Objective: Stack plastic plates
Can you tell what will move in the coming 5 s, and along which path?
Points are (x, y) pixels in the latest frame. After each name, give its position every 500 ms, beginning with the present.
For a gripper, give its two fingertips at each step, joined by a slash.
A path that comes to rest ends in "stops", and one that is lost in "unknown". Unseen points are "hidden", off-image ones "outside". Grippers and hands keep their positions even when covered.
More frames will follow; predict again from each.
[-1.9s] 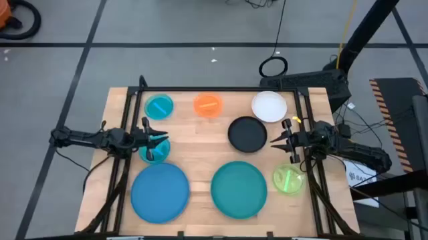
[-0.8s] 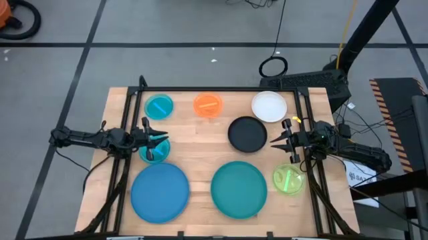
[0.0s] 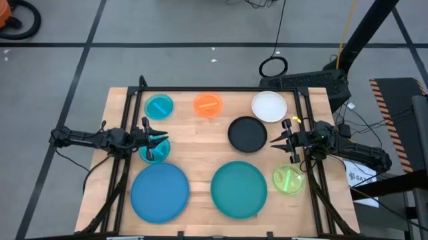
robot's left gripper: (168, 134)/(169, 137) (168, 133)/(169, 138) (166, 130)/(166, 134) (162, 127)/(162, 130) (155, 115)/(156, 119) (161, 118)/(162, 122) stops
robot's right gripper: (270, 146)/(270, 143) (270, 146)/(270, 143) (273, 144)/(272, 141) (272, 129)/(272, 126) (263, 122)/(264, 119) (254, 117)/(254, 115) (247, 129)/(248, 127) (241, 144)/(243, 142) (250, 161)/(252, 160) (254, 167)/(256, 165) (252, 168)/(258, 163)

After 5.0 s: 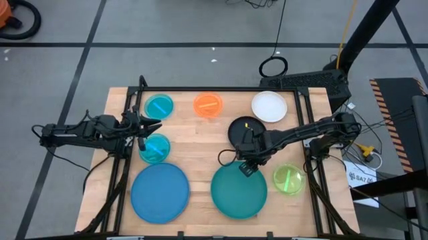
large teal plate: (239, 190) (239, 190) (239, 190) (235, 190) (227, 189) (217, 188) (205, 188) (188, 187) (173, 185) (164, 185) (156, 186)
robot's right gripper: (252, 168)/(258, 163) (257, 171)/(263, 165) (251, 173)/(255, 168) (250, 168)/(251, 167) (250, 171)/(250, 171) (238, 170)/(238, 170) (219, 162)/(219, 162) (201, 161)/(201, 161) (186, 159)/(186, 159) (180, 156)/(180, 156) (178, 163)/(178, 163)

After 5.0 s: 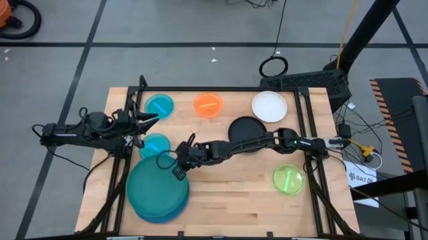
robot's right gripper: (178, 163)/(178, 163) (181, 162)/(182, 162) (181, 163)/(182, 162) (179, 164)/(182, 161) (183, 156)/(185, 154) (182, 161)/(183, 160) (180, 167)/(180, 167) (180, 164)/(180, 164) (181, 161)/(181, 161) (181, 162)/(181, 162) (176, 166)/(176, 166)

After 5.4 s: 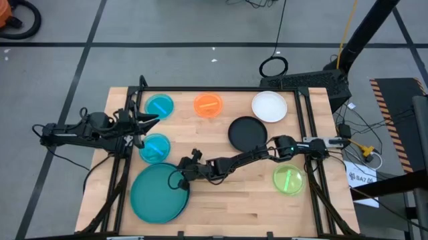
robot's left gripper: (159, 116)/(160, 120) (160, 116)/(160, 120) (161, 118)/(162, 122) (171, 122)/(172, 125) (187, 124)/(188, 127) (196, 122)/(197, 125) (209, 113)/(211, 116) (217, 115)/(219, 118) (215, 117)/(217, 120) (211, 122)/(212, 126) (211, 124)/(212, 127)
robot's right gripper: (177, 166)/(177, 166) (190, 161)/(190, 161) (217, 154)/(217, 154) (231, 142)/(231, 141) (238, 133)/(238, 133) (254, 133)/(254, 133) (261, 134)/(261, 134) (268, 113)/(268, 113) (259, 111)/(259, 111) (267, 125)/(267, 125) (265, 131)/(268, 129)

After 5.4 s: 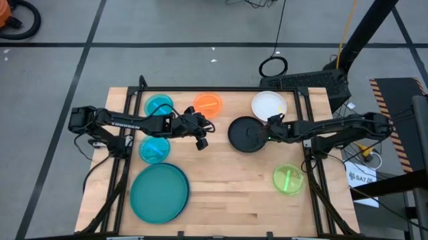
black plate: (247, 134) (247, 134) (245, 134) (241, 135) (239, 137) (236, 139) (224, 142) (210, 146) (196, 153) (183, 165) (171, 177)
robot's left gripper: (210, 124)/(212, 127) (210, 124)/(212, 127) (211, 125)/(212, 129) (211, 124)/(212, 127) (203, 123)/(204, 127) (188, 124)/(189, 128) (173, 124)/(175, 128) (162, 126)/(163, 130) (161, 129)/(163, 134) (160, 140)/(161, 144) (160, 143)/(161, 148)
robot's right gripper: (262, 132)/(269, 130) (260, 134)/(266, 132) (257, 134)/(261, 133) (256, 133)/(257, 132) (255, 130)/(255, 129) (250, 128)/(250, 128) (239, 128)/(239, 128) (225, 129)/(225, 129) (205, 141)/(205, 140) (187, 155)/(187, 155) (179, 163)/(179, 163)

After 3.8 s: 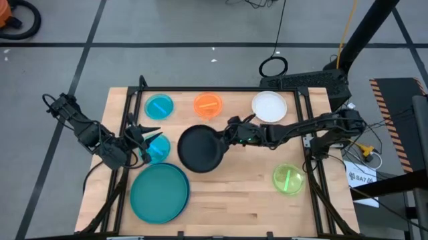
black plate: (201, 149) (188, 161) (176, 173) (164, 185) (160, 189) (163, 187) (161, 189) (160, 191) stops
robot's left gripper: (161, 128)/(163, 132) (161, 136)/(162, 140) (160, 143)/(161, 147) (160, 143)/(161, 148) (160, 143)/(161, 148) (160, 143)/(161, 148) (160, 143)/(161, 148) (160, 143)/(161, 148) (160, 143)/(161, 148) (160, 143)/(161, 148) (164, 146)/(165, 151)
robot's right gripper: (213, 134)/(213, 134) (193, 150)/(193, 150) (183, 160)/(183, 160) (176, 165)/(176, 165) (171, 169)/(171, 169) (175, 167)/(175, 167) (176, 167)/(177, 167) (175, 167)/(177, 166) (174, 168)/(178, 164) (185, 166)/(189, 160) (221, 167)/(221, 159)

